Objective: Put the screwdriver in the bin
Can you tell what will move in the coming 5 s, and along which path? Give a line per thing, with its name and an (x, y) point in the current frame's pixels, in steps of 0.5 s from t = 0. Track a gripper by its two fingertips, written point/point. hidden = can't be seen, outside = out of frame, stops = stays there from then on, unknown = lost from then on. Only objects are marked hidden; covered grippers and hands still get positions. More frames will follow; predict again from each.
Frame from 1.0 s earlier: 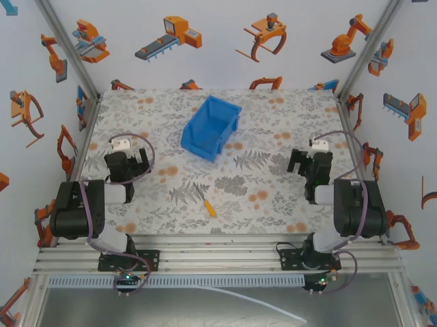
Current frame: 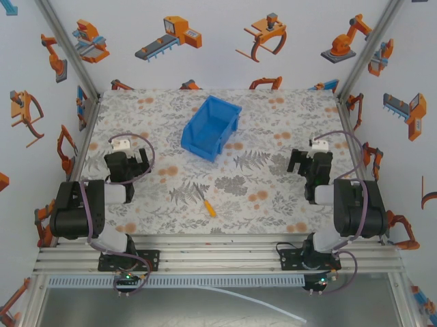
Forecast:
screwdriver with orange handle: (206, 202) (206, 202) (206, 202) (206, 202) (206, 202) (206, 202) (206, 202) (206, 202) (206, 202) (204, 191) (203, 173)
left gripper: (147, 171)/(116, 174) (150, 172)/(123, 173) (152, 173)/(131, 172) (155, 174)/(139, 171) (155, 173)/(138, 170) (155, 171)/(137, 169) (155, 171)/(136, 168) (155, 173)/(137, 170) (155, 173)/(137, 170) (153, 172)/(135, 170) (152, 171)/(133, 170)
right gripper: (290, 171)/(321, 175) (281, 166)/(310, 171) (272, 160)/(298, 167) (263, 155)/(287, 164) (235, 183)/(254, 183) (211, 208)/(227, 200) (205, 213)/(220, 206) (205, 214)/(217, 208) (207, 213)/(214, 209) (205, 202)/(211, 199) (204, 184)/(210, 181)

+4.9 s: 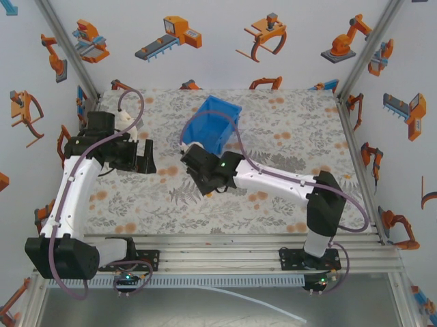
screwdriver with orange handle: (202, 183) (204, 135) (207, 127) (210, 120) (209, 123) (208, 127) (206, 133) (204, 137) stops
left gripper: (152, 172)/(133, 170) (152, 170)/(132, 169) (152, 170)/(131, 169) (152, 170)/(130, 169) (152, 170)/(131, 170) (153, 171)/(131, 170) (153, 172)/(131, 171) (153, 172)/(131, 171) (151, 169)/(130, 169) (150, 166)/(126, 166) (150, 166)/(122, 167)
right gripper: (203, 194)/(210, 191) (204, 144)/(211, 142) (206, 136)/(212, 135) (207, 127)/(214, 127) (205, 131)/(212, 131) (204, 134)/(210, 135) (201, 135)/(211, 137) (198, 132)/(215, 134) (217, 123)/(241, 125) (261, 144)/(294, 149) (291, 170)/(328, 177)

